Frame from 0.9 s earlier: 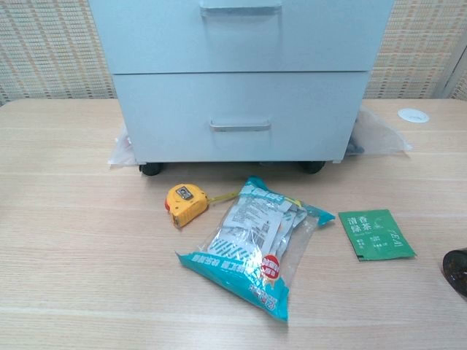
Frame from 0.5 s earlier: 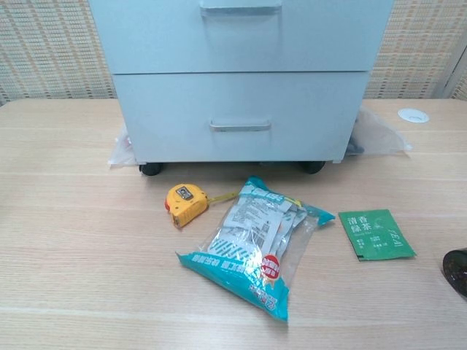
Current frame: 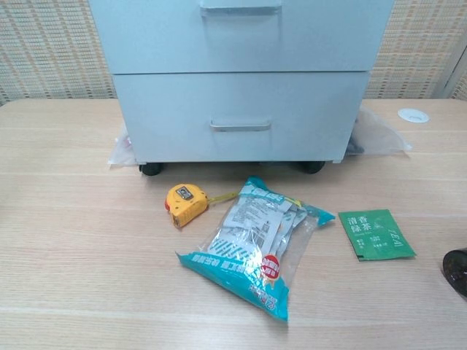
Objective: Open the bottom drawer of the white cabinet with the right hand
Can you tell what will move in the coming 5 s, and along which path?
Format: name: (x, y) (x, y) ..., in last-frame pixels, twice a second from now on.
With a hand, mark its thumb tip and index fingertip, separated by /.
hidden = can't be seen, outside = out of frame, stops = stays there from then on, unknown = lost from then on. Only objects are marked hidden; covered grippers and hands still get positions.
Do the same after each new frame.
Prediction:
white drawer with handle: (240, 116) (240, 116) (240, 116) (240, 116) (240, 117) (240, 120) (241, 127) (242, 135) (242, 144) (242, 155) (242, 159)
right robot hand: outside (391, 105)/(342, 91) (330, 114)/(291, 103) (301, 128)/(267, 120) (291, 133)/(260, 124) (285, 141)/(255, 131) (290, 156)/(256, 146) (295, 173)/(258, 162) (297, 188)/(256, 178) (301, 210)/(253, 196) (309, 203)/(249, 188)

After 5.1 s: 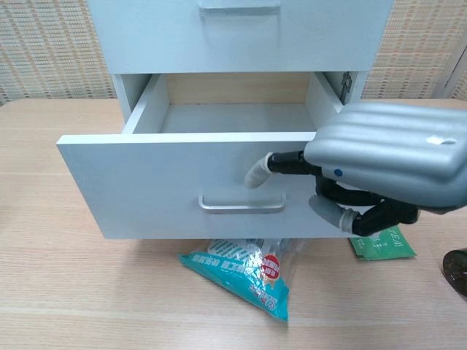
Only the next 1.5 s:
right robot hand: (311, 200)/(248, 185) (383, 86)/(309, 53) outside outside

